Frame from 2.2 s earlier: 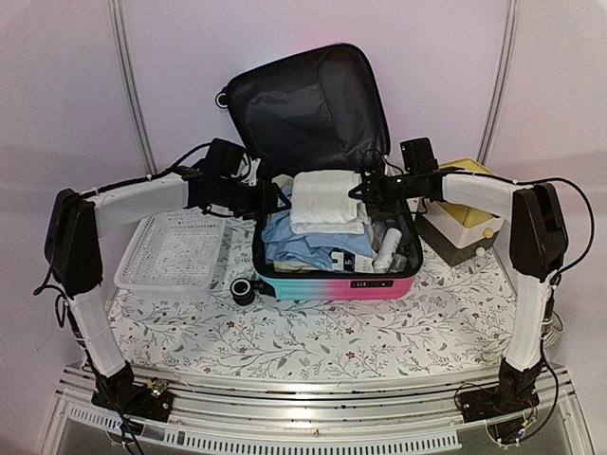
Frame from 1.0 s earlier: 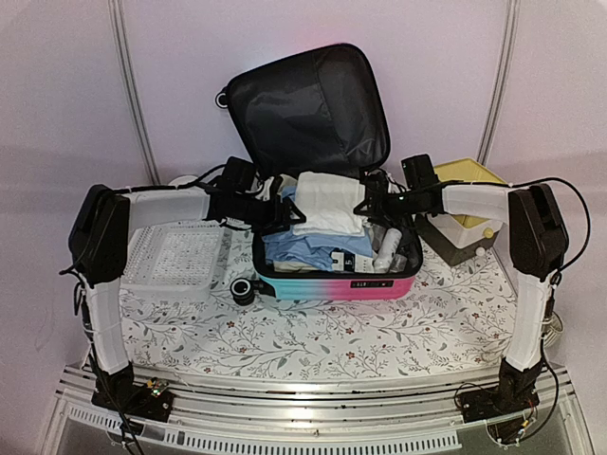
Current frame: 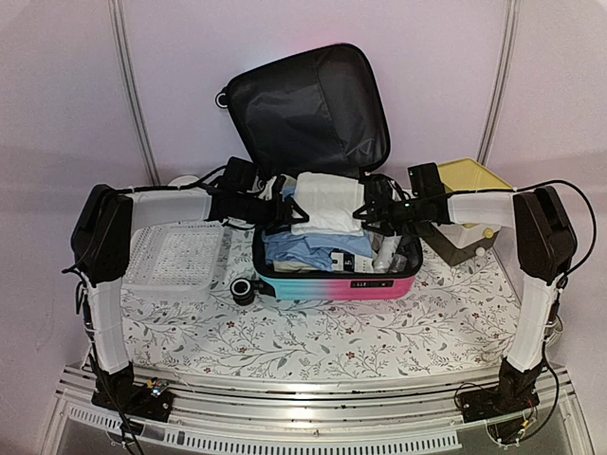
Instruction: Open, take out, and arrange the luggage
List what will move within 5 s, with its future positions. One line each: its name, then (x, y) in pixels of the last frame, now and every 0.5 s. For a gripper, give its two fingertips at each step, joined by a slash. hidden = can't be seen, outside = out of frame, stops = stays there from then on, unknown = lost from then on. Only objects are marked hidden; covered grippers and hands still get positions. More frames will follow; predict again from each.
white folded cloth: (328, 203) (326, 203) (326, 202) (330, 201) (331, 201) (332, 201) (332, 202) (329, 201) (329, 206) (332, 215) (332, 215)
robot's left gripper: (294, 227)/(308, 219) (292, 226)/(307, 218) (277, 198)/(294, 191) (273, 204)/(291, 197) (281, 209)/(298, 202) (298, 226)/(312, 218) (305, 227)/(314, 222) (299, 205)/(307, 201) (293, 212)/(304, 206) (298, 222)/(310, 215) (303, 227)/(315, 221)
robot's right gripper: (354, 216)/(362, 225) (352, 216)/(354, 218) (354, 208)/(355, 209) (356, 198)/(357, 199) (358, 198)/(358, 199) (358, 198)/(359, 200) (358, 203)/(359, 204) (352, 201)/(353, 202) (357, 204)/(358, 205) (359, 214)/(360, 215) (359, 214)/(360, 215)

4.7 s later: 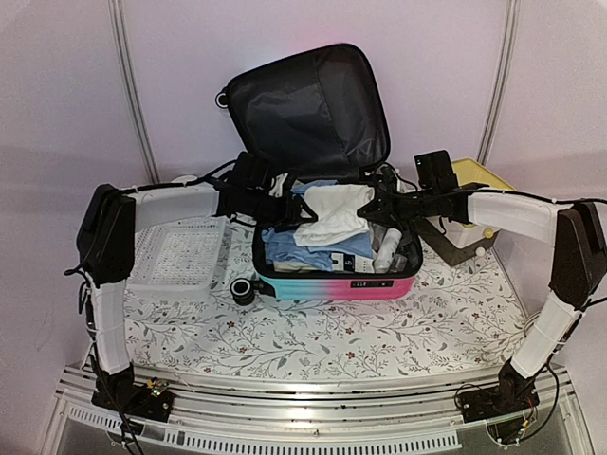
white folded cloth: (333, 214) (332, 215) (332, 216) (300, 211) (267, 205) (221, 222) (179, 241) (162, 256) stops
white plastic basket: (174, 249) (174, 249) (174, 249) (174, 249) (174, 249) (174, 249) (171, 249) (158, 249) (158, 249) (159, 249) (164, 250)
robot's left gripper: (305, 225)/(316, 219) (295, 231)/(311, 225) (306, 228)/(308, 227) (292, 206)/(293, 206) (233, 205)/(234, 205) (155, 214)/(156, 214) (151, 243)/(152, 243) (136, 253)/(160, 254) (142, 228)/(167, 228) (171, 250)/(175, 250) (206, 256)/(206, 256)
robot's right gripper: (359, 214)/(360, 215) (359, 215)/(360, 216) (359, 217)/(360, 218) (347, 222)/(348, 223) (288, 211)/(290, 211) (208, 232)/(210, 232) (201, 248)/(203, 248) (206, 253)/(225, 253) (228, 198)/(249, 196) (316, 185)/(337, 185) (347, 192)/(367, 193)

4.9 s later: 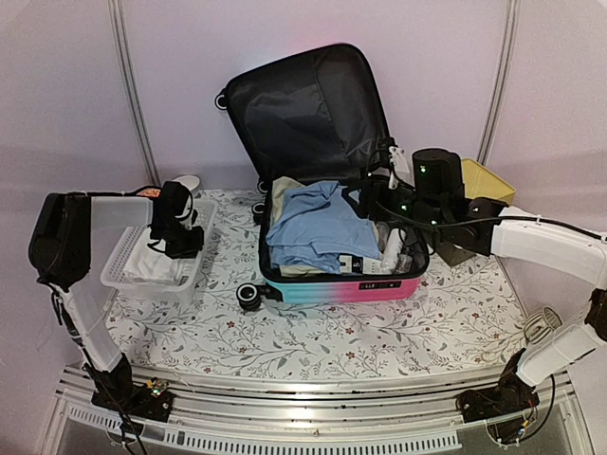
white folded cloth: (160, 257) (198, 263) (201, 261) (201, 261) (203, 261) (204, 259) stops
white plastic basket: (159, 249) (201, 252) stops
robot's left gripper: (201, 256)/(201, 256) (244, 257)/(244, 257) (252, 252)/(252, 252) (249, 250)/(252, 250) (234, 242)/(249, 238) (243, 251)/(260, 247) (265, 222)/(273, 219) (257, 235)/(269, 232) (248, 241)/(264, 238) (253, 245)/(264, 243) (253, 243)/(266, 241)
robot's right gripper: (344, 192)/(365, 193) (351, 200)/(371, 202) (396, 203)/(415, 207) (415, 230)/(435, 232) (414, 232)/(425, 233) (413, 226)/(415, 226) stops

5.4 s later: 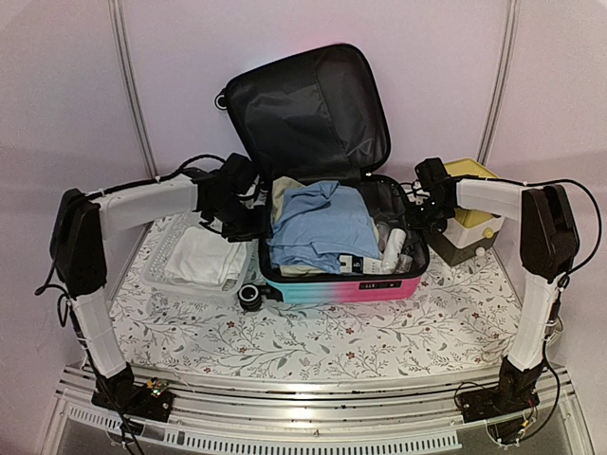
robot's left gripper: (252, 239)/(272, 236) (260, 233)/(277, 230) (255, 236)/(274, 232) (259, 247)/(273, 244) (264, 251)/(266, 251) (270, 250)/(272, 250) (274, 249)/(275, 249) (271, 246)/(293, 246) (231, 234)/(261, 232) (222, 257)/(249, 254) (237, 262)/(259, 259)
robot's right gripper: (414, 226)/(415, 226) (414, 226)/(415, 226) (413, 226)/(415, 226) (413, 226)/(415, 226) (414, 226)/(416, 226) (418, 224)/(419, 225) (419, 224)/(423, 224) (420, 211)/(440, 214) (416, 187)/(440, 193) (410, 189)/(433, 195) (409, 192)/(432, 197)

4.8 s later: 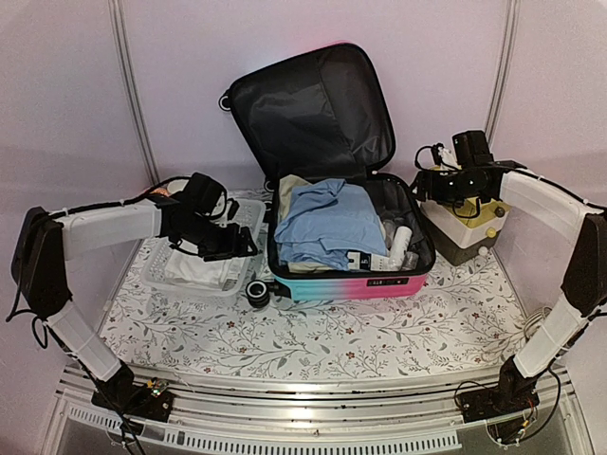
white folded cloth: (205, 258) (205, 258) (212, 248) stops
robot's left gripper: (233, 256)/(257, 253) (244, 265)/(258, 262) (258, 249)/(263, 247) (252, 249)/(263, 245) (252, 233)/(269, 227) (284, 225)/(302, 229) (283, 213)/(302, 222) (307, 211)/(330, 234) (320, 209)/(344, 238) (342, 217)/(365, 250) (346, 209)/(371, 245)
robot's right gripper: (409, 191)/(432, 197) (409, 193)/(432, 198) (409, 192)/(432, 197) (392, 198)/(415, 202) (372, 201)/(394, 203) (374, 238)/(392, 245) (370, 239)/(372, 241) (365, 211)/(368, 214) (364, 215)/(365, 216) stops

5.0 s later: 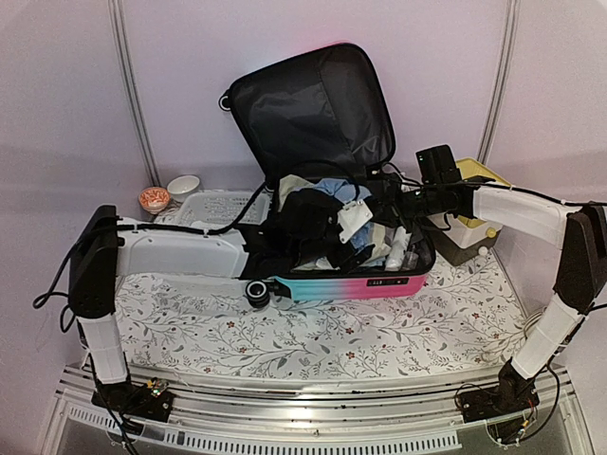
light blue shirt: (327, 219) (327, 219) (326, 219) (325, 220) (323, 218) (324, 220) (328, 222) (333, 222) (357, 209) (305, 211) (253, 214)
robot's left gripper: (347, 210)/(371, 247) (360, 197)/(381, 236) (356, 214)/(373, 247) (354, 217)/(376, 251) (346, 224)/(347, 225) (341, 220)/(342, 221) (336, 233)/(337, 234) (338, 237)/(339, 238) (350, 189)/(352, 190) (309, 163)/(311, 164) (182, 154)/(184, 154)
robot's right gripper: (362, 216)/(362, 217) (362, 216)/(362, 217) (362, 216)/(362, 216) (362, 215)/(362, 216) (360, 203)/(367, 217) (369, 202)/(382, 223) (368, 207)/(375, 221) (380, 199)/(381, 201) (411, 142)/(412, 144) (374, 119)/(375, 121) (264, 113)/(265, 114)

